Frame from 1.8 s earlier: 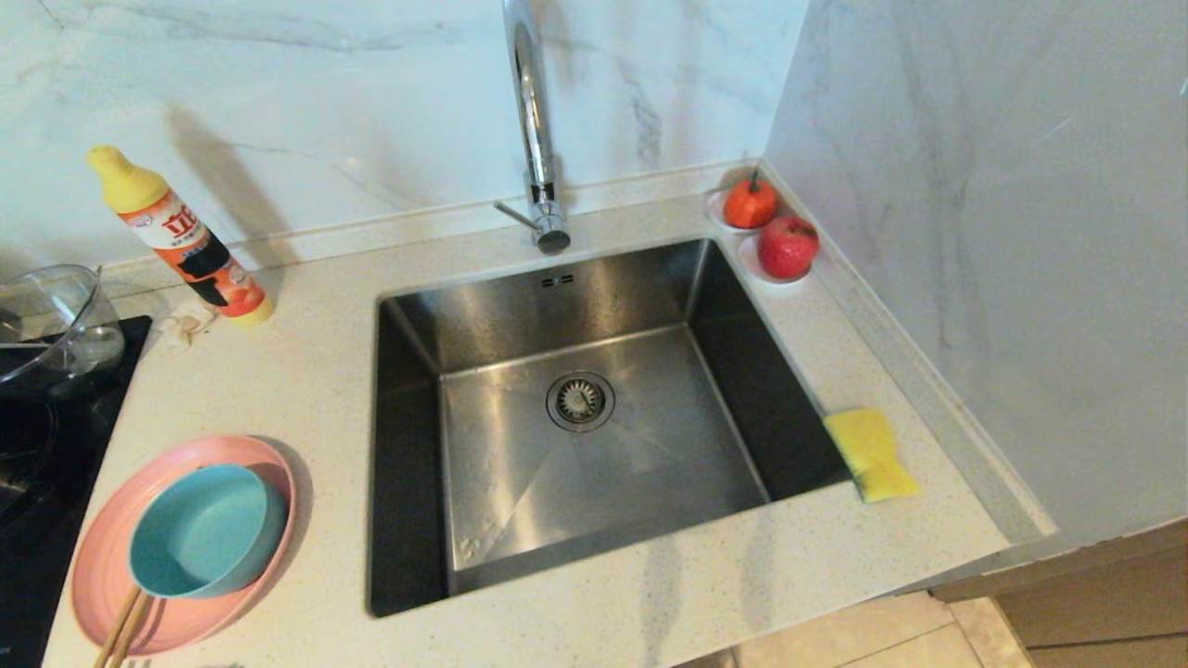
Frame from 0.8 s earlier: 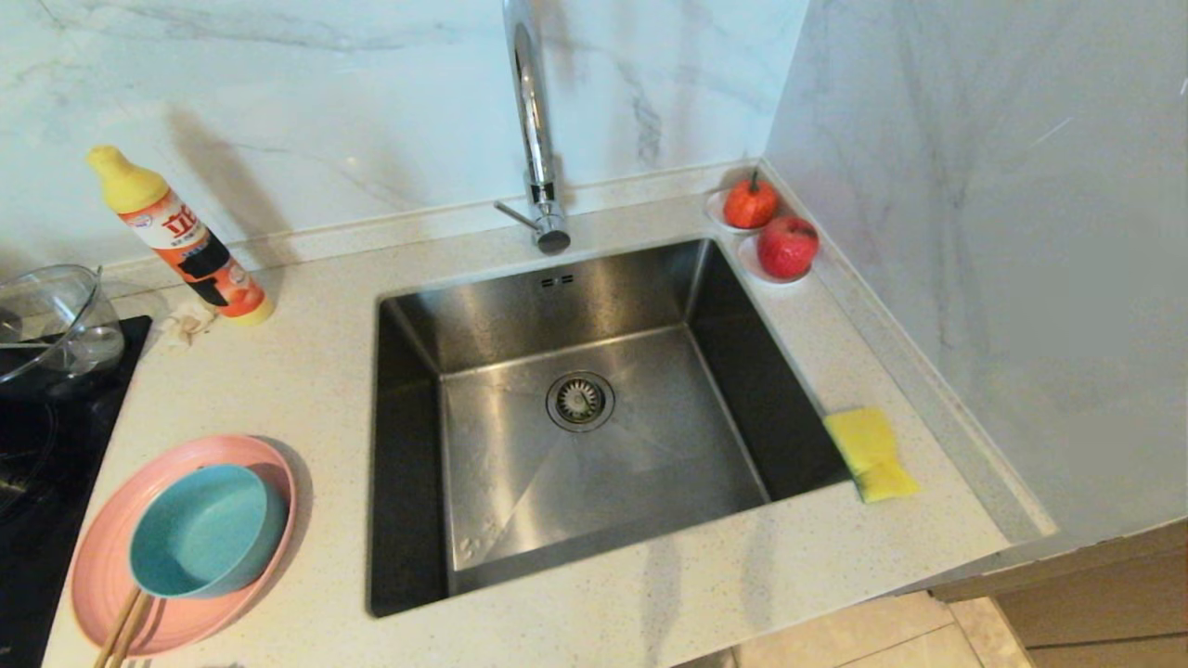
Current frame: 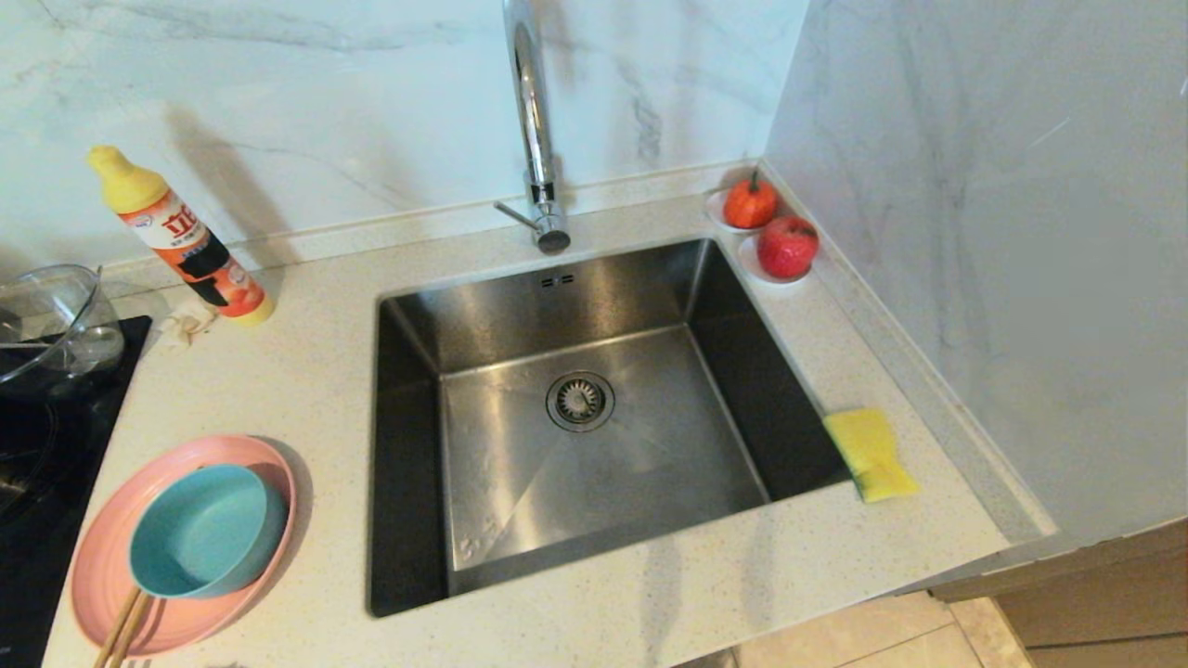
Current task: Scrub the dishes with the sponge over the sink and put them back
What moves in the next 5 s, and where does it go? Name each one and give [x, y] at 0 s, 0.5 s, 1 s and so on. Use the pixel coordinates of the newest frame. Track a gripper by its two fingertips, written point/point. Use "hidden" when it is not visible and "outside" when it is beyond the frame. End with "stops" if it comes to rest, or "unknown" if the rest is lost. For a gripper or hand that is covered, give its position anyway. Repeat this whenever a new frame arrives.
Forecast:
dish soap bottle with yellow cap: [184, 238] [184, 238] [184, 238] [184, 238] [184, 238] [184, 238] [181, 238] [186, 228] [192, 217] stops
robot's left gripper: outside outside [2, 305]/[5, 304] [171, 272]/[172, 272] [175, 287]/[238, 272] [161, 285]/[246, 261] [165, 273]/[253, 245] [185, 271]/[269, 243] [193, 254]/[274, 225] [177, 248]/[259, 218] [176, 256]/[256, 226]

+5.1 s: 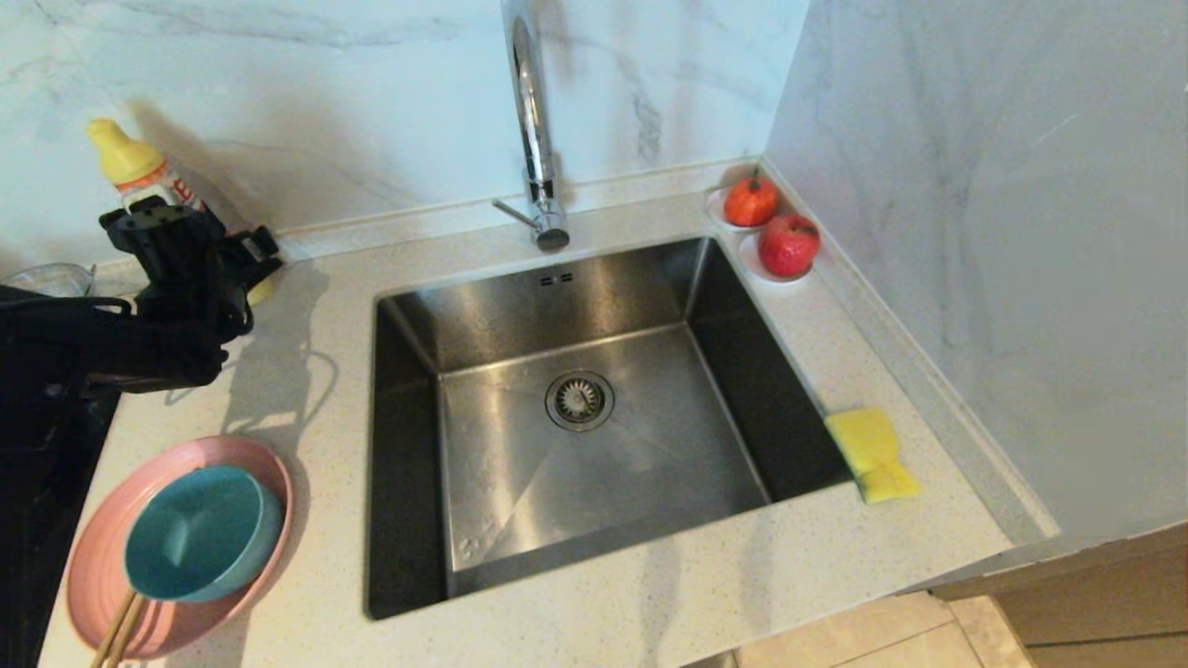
dish soap bottle with yellow cap: [187, 212] [191, 210] [188, 208] [129, 146] [45, 82] [9, 117] [4, 115] [42, 61] [224, 19] [423, 17] [566, 45]
robot's left gripper: [178, 257]/[255, 228] [201, 250]/[240, 235] [197, 248]/[236, 233] [151, 198]/[196, 181] [73, 142]/[131, 123] outside outside [51, 43]/[128, 71] outside/[348, 14] [456, 18]/[525, 54] [567, 72]/[634, 117]

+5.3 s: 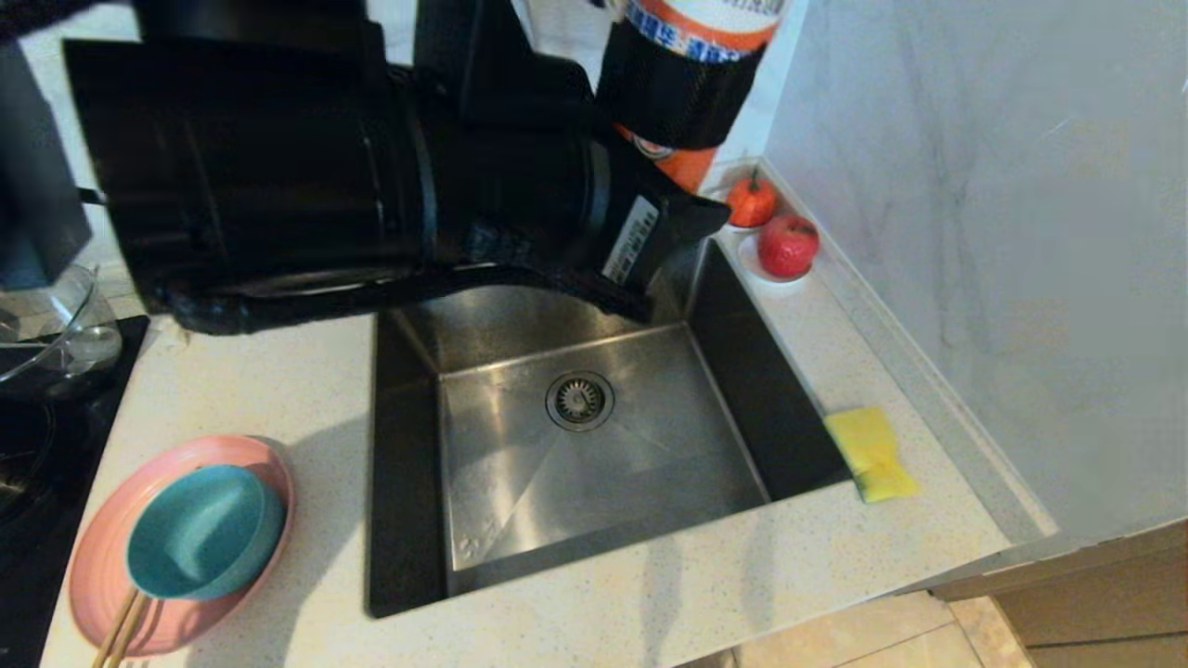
dish soap bottle with yellow cap: [683, 83] [778, 206] [860, 326] [842, 398] [822, 441] [802, 477] [785, 508] [779, 501] [769, 489] [762, 485] [756, 490]
robot's left gripper: [658, 141]/[720, 195] [719, 258]/[767, 314] [754, 348]/[788, 405] [755, 398]/[778, 455] [751, 430]/[766, 485] [736, 460]/[746, 514] [716, 474]/[723, 527] [712, 461]/[719, 510] [706, 451]/[711, 499] [696, 449]/[699, 496] [694, 452]/[697, 498]

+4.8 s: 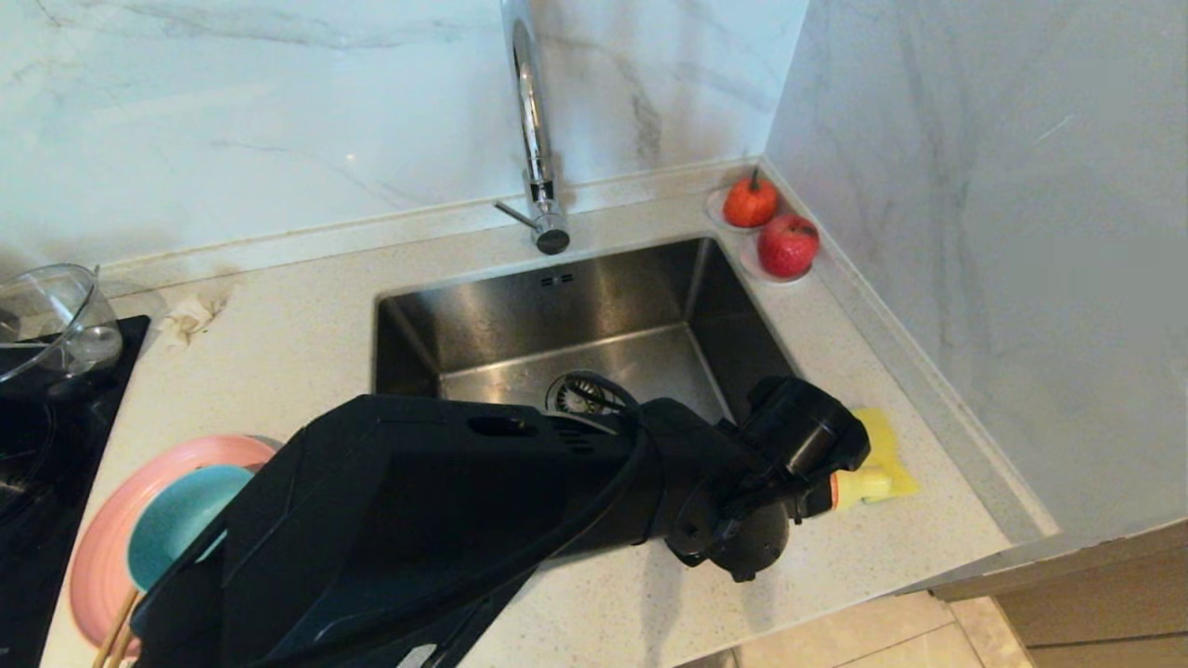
dish soap bottle with yellow cap: [757, 490] [754, 490] [753, 473] [752, 455] [750, 445] [745, 440] [741, 435] [747, 434] [750, 429] stops
robot's left gripper: [693, 451]/[696, 497] [689, 451]/[691, 497] [690, 442]/[694, 487] [700, 420]/[708, 462] [691, 415]/[698, 454] [686, 409]/[693, 448] [688, 400]/[692, 441] [694, 399]/[694, 440] [695, 389]/[693, 431] [695, 386]/[691, 428] [694, 379]/[687, 421]

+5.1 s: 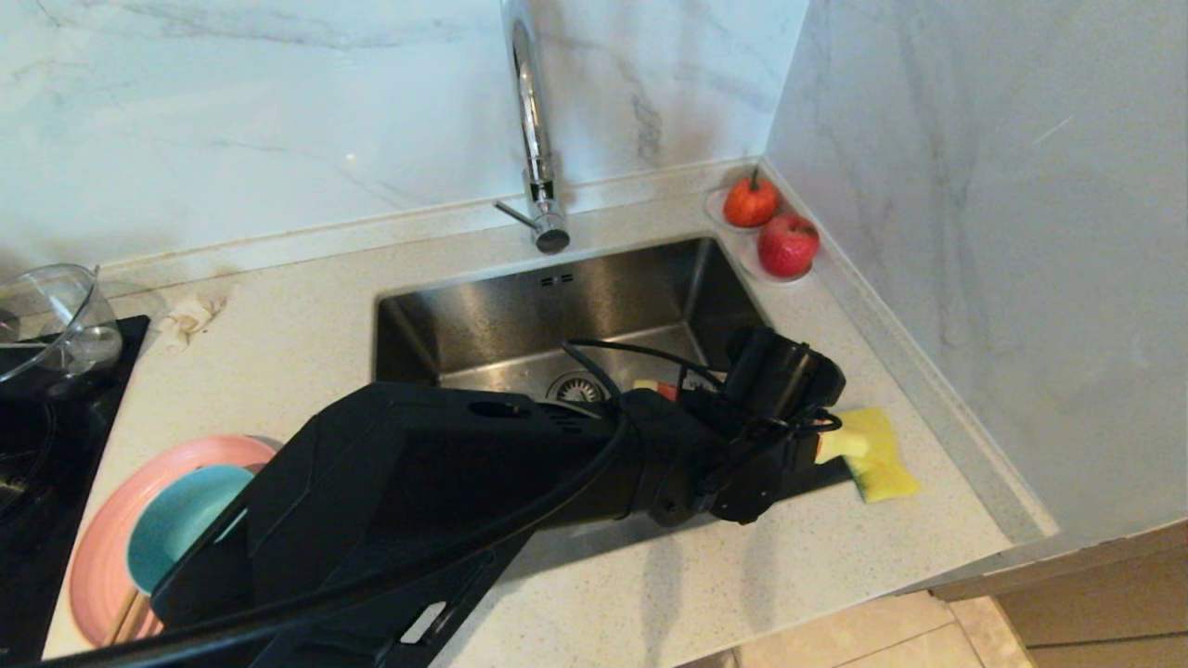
dish soap bottle with yellow cap: [748, 419] [750, 419] [756, 427] [759, 431] [768, 404] [781, 356] [799, 235] hidden hidden hidden hidden
robot's left gripper: [693, 379]/[687, 421] [694, 377]/[688, 419] [700, 384]/[692, 426] [702, 388]/[694, 430] [706, 375]/[700, 417] [705, 320]/[707, 367] [689, 227]/[703, 283] [684, 120]/[715, 180] outside/[680, 67] outside outside

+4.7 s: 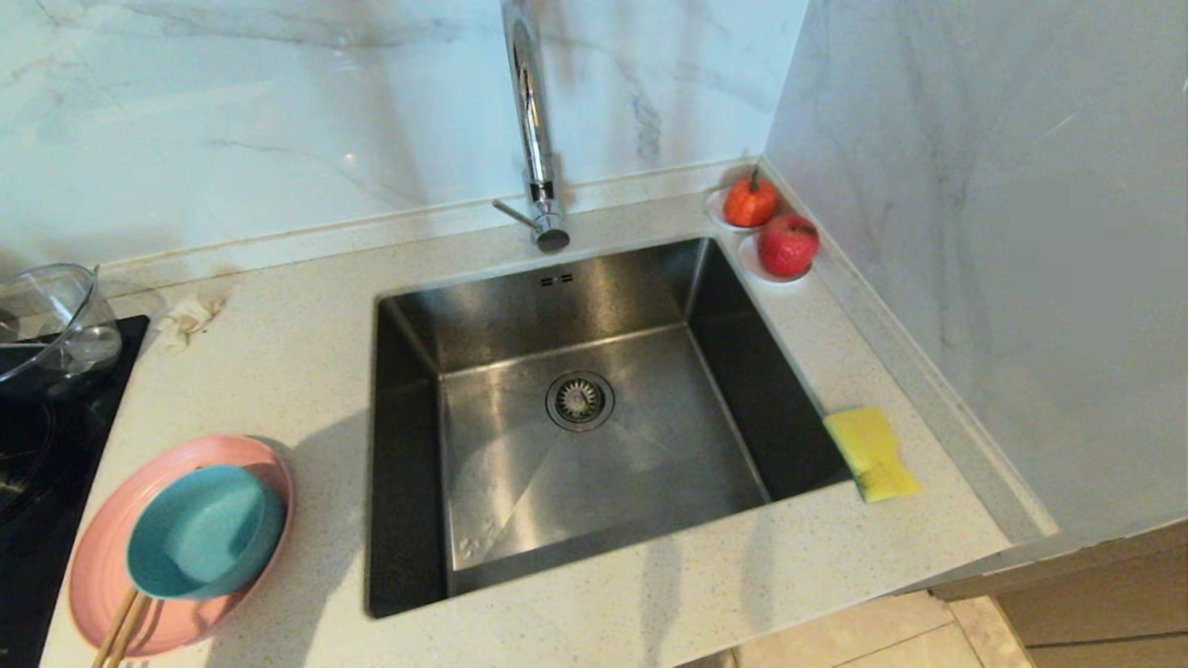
dish soap bottle with yellow cap: hidden hidden [26, 15] [8, 48] [4, 115] [4, 189] [4, 263] [43, 214] [83, 174] [136, 200] [189, 226]
robot's left gripper: outside outside outside outside/[60, 36] outside/[7, 37] outside outside/[44, 242] [37, 203]/[105, 194] [88, 227]/[148, 218] [170, 274]/[221, 267] [190, 267]/[238, 257]

